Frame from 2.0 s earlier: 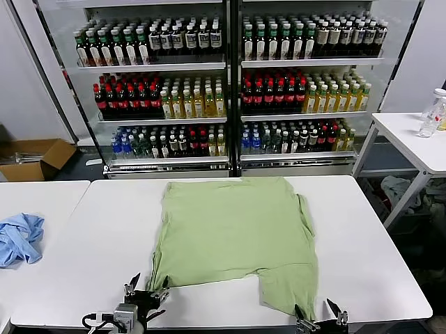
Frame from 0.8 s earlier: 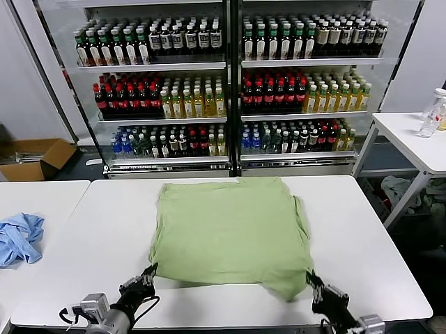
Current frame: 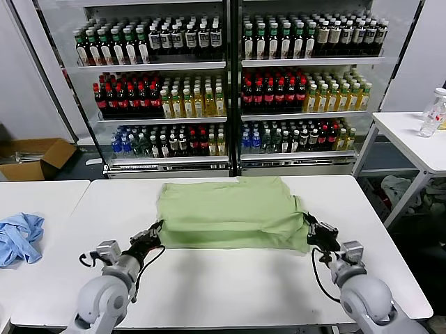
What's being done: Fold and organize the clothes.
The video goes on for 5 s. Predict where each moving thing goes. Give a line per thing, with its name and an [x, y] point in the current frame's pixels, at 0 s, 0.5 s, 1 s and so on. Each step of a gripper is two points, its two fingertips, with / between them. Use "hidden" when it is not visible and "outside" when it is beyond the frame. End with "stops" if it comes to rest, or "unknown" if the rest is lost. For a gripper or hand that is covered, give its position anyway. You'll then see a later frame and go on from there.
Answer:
light green polo shirt: [232, 215] [232, 215] [232, 215] [232, 215] [233, 221] [233, 236] [233, 248] stops
robot's left gripper: [163, 220]/[165, 220] [156, 223]/[169, 221] [149, 241]/[171, 237] [158, 239]/[165, 238] [159, 244]/[160, 244] [149, 274]/[151, 274] [127, 260]/[143, 257] [133, 226]/[159, 223] [146, 214]/[170, 212] [154, 216]/[167, 215] [160, 216]/[161, 215]
robot's right gripper: [298, 207]/[295, 208] [309, 215]/[291, 221] [312, 234]/[291, 239] [302, 241]/[295, 242] [302, 251]/[300, 252] [313, 264]/[305, 268] [322, 226]/[297, 233] [302, 190]/[279, 194] [287, 189]/[266, 192] [271, 200]/[259, 202] [263, 200]/[261, 200]

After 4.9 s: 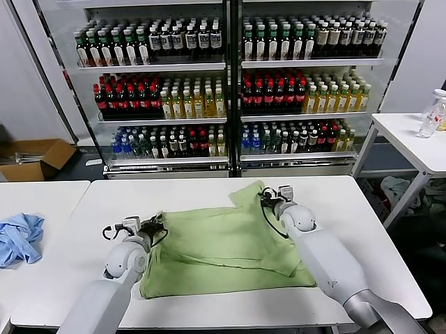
light green polo shirt: [231, 248] [232, 250] [233, 253] [232, 259] [231, 262] [231, 261] [219, 260] [169, 253] [178, 252] [198, 254] [197, 255]
robot's left gripper: [160, 217]/[162, 217] [157, 207]/[159, 207] [157, 214]/[159, 214] [161, 243]/[165, 243] [145, 254]/[166, 254] [147, 258]/[161, 258] [151, 254]/[152, 254] [94, 223]/[95, 223] [153, 218]/[154, 218] [208, 229]/[211, 228] [184, 226]/[202, 224]
robot's right gripper: [264, 201]/[261, 202] [270, 192]/[268, 193] [288, 207]/[286, 207] [296, 242]/[290, 243] [303, 251]/[281, 256] [306, 248]/[280, 255] [308, 241]/[281, 247] [308, 236]/[281, 243] [308, 236]/[282, 244] [306, 235]/[279, 243] [302, 235]/[276, 243]

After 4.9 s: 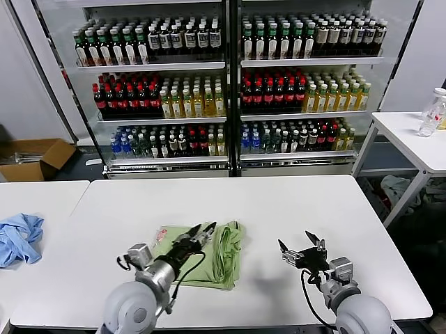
light green polo shirt: [197, 255] [197, 255] [197, 255] [202, 255] [161, 249] [119, 242] [135, 236] [190, 230] [206, 237] [206, 237] [228, 229]
robot's left gripper: [197, 225]/[212, 223] [148, 240]/[173, 239] [160, 252]/[177, 252] [172, 253]/[174, 252] [143, 238]/[144, 237] [71, 209]/[72, 208] [159, 209]/[161, 209] [225, 206]/[228, 206] [191, 203]/[211, 203] [136, 219]/[164, 215] [124, 228]/[154, 224]
robot's right gripper: [303, 234]/[277, 242] [299, 235]/[273, 243] [299, 234]/[273, 243] [303, 234]/[276, 243] [305, 231]/[278, 240] [300, 229]/[273, 237] [305, 222]/[278, 231] [306, 215]/[278, 225] [280, 218]/[255, 223] [249, 226]/[228, 230] [250, 224]/[242, 226]

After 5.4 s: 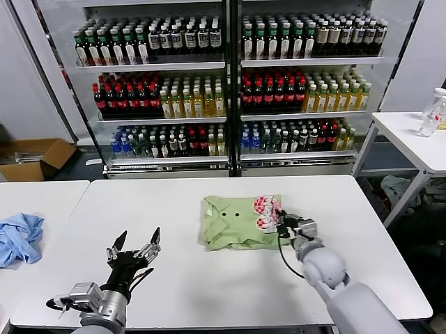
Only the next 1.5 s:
robot's right gripper: [279, 211]/[277, 211] [308, 202]/[290, 207] [326, 211]/[294, 218] [329, 218]/[296, 223]

